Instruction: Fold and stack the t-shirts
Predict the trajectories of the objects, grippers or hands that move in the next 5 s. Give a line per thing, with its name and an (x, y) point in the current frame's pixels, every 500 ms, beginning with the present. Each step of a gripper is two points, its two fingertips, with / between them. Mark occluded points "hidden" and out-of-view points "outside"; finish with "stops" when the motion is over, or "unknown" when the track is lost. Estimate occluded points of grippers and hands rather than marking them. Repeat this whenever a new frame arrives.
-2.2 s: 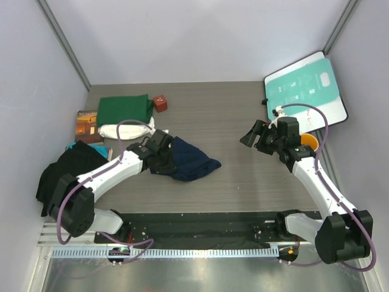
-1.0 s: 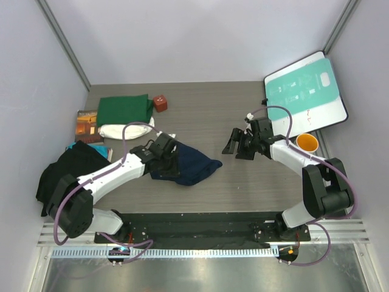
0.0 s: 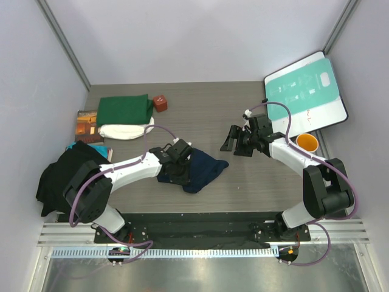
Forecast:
navy blue t-shirt: (193, 169) (194, 168) (195, 167) (195, 167) (195, 169) (196, 170) (195, 170) (201, 154) (207, 147) (203, 163) (201, 166)
robot's left gripper: (187, 183)/(188, 183) (189, 182)/(189, 182) (190, 181)/(191, 181) (190, 180)/(191, 180) (190, 183)/(190, 183) (182, 186)/(193, 186) (181, 186)/(191, 187) (163, 173)/(180, 173) (145, 167)/(162, 164) stops
robot's right gripper: (221, 149)/(234, 153) (223, 153)/(235, 156) (223, 153)/(236, 156) (224, 152)/(237, 155) (223, 150)/(236, 153) (211, 157)/(224, 159) (215, 164)/(220, 165) (219, 146)/(219, 146) (210, 122)/(210, 122) (206, 180)/(208, 180) (200, 171)/(210, 168)

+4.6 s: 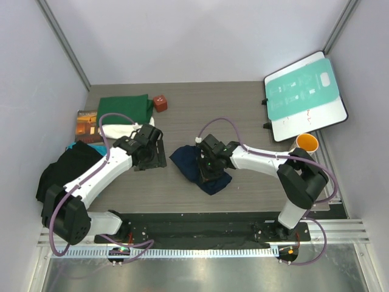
navy blue t-shirt: (201, 168) (201, 166) (201, 166) (201, 166) (202, 165) (203, 146) (206, 125) (207, 133) (211, 152) (216, 165) (218, 168)
robot's left gripper: (146, 168)/(163, 165) (148, 170)/(165, 167) (150, 170)/(166, 167) (150, 173)/(166, 170) (150, 173)/(166, 170) (151, 173)/(167, 170) (150, 172)/(166, 169) (149, 174)/(166, 170) (151, 174)/(167, 171) (153, 175)/(168, 172) (155, 173)/(171, 170)
robot's right gripper: (201, 182)/(204, 181) (206, 162)/(217, 160) (218, 154)/(231, 153) (214, 156)/(227, 156) (219, 158)/(219, 158) (212, 117)/(212, 117) (208, 82)/(208, 81) (202, 79)/(202, 79) (213, 105)/(213, 105) (234, 150)/(235, 150) (247, 148)/(258, 148)

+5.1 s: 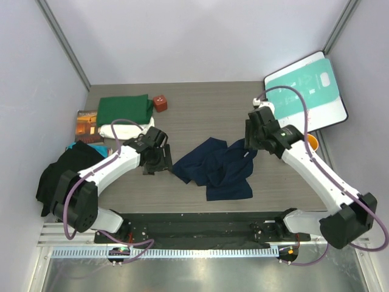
navy blue t-shirt: (218, 168) (218, 168) (218, 168) (218, 168) (219, 168) (217, 161) (215, 153) (213, 145) (215, 147) (215, 144) (218, 139)
robot's left gripper: (155, 173)/(171, 170) (156, 174)/(171, 171) (156, 175)/(171, 172) (156, 176)/(171, 173) (156, 177)/(171, 174) (157, 177)/(172, 174) (158, 176)/(173, 173) (160, 174)/(175, 170) (174, 172)/(189, 170) (176, 180)/(191, 178) (188, 176)/(202, 175)
robot's right gripper: (248, 143)/(260, 143) (233, 140)/(246, 137) (221, 143)/(234, 139) (220, 161)/(233, 156) (233, 161)/(233, 161) (236, 149)/(236, 149) (227, 129)/(227, 129) (224, 119)/(224, 119) (221, 123)/(221, 123) (222, 114)/(222, 114) (219, 110)/(219, 110)

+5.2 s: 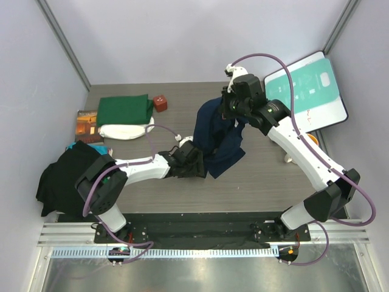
navy blue t-shirt: (219, 137) (219, 137) (219, 135) (211, 136) (203, 136) (200, 136) (198, 144) (196, 152) stops
robot's left gripper: (190, 174)/(204, 173) (198, 174)/(198, 173) (187, 170)/(187, 170) (166, 155)/(166, 155) (148, 142)/(148, 142) (146, 137)/(147, 137) (155, 155)/(155, 155) (154, 162)/(154, 162) stops
robot's right gripper: (219, 109)/(219, 109) (220, 109)/(220, 109) (226, 110)/(226, 110) (233, 108)/(233, 108) (233, 105)/(233, 105) (231, 105)/(231, 105) (224, 140)/(224, 140) (226, 158)/(226, 158) (207, 132)/(207, 132) (193, 127)/(201, 125) (209, 133)/(221, 130)

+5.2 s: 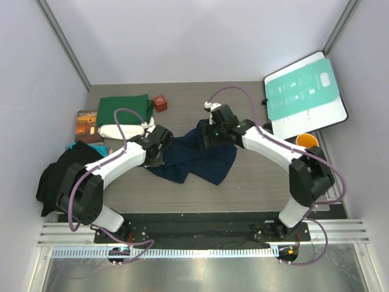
navy blue t-shirt: (196, 154) (196, 154) (196, 155) (197, 154) (198, 154) (197, 149) (195, 137) (193, 125) (197, 139) (191, 151) (187, 160)
robot's left gripper: (153, 164)/(153, 164) (153, 164)/(153, 164) (153, 165)/(153, 165) (153, 165)/(154, 165) (146, 167)/(157, 166) (154, 171)/(159, 170) (156, 165)/(157, 165) (119, 119)/(119, 119) (108, 131)/(109, 131) (130, 152)/(131, 152) (140, 146)/(140, 146)
robot's right gripper: (204, 144)/(215, 141) (198, 153)/(209, 150) (202, 154)/(207, 152) (210, 152)/(210, 152) (216, 136)/(216, 136) (218, 133)/(218, 133) (223, 130)/(223, 130) (269, 85)/(269, 85) (270, 97)/(270, 97) (254, 107)/(254, 107) (238, 116)/(238, 116)

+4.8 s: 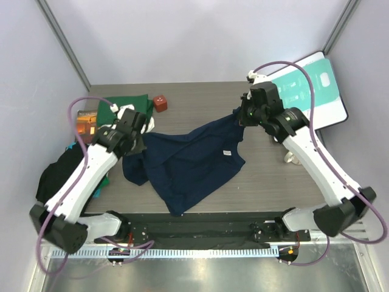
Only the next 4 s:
navy blue t-shirt: (187, 160) (187, 160) (186, 156) (185, 155) (185, 155) (185, 155) (185, 153) (190, 150) (189, 154)
robot's left gripper: (136, 147)/(137, 147) (146, 148)/(146, 148) (144, 130)/(152, 128) (135, 143)/(146, 140) (136, 143)/(147, 140) (139, 145)/(145, 144) (142, 142)/(142, 142) (125, 123)/(125, 123) (93, 137)/(93, 137)
robot's right gripper: (240, 116)/(240, 116) (235, 118)/(235, 118) (234, 121)/(234, 121) (233, 123)/(233, 123) (233, 122)/(233, 122) (234, 123)/(234, 123) (234, 123)/(234, 123) (250, 109)/(250, 109) (280, 110)/(280, 110)

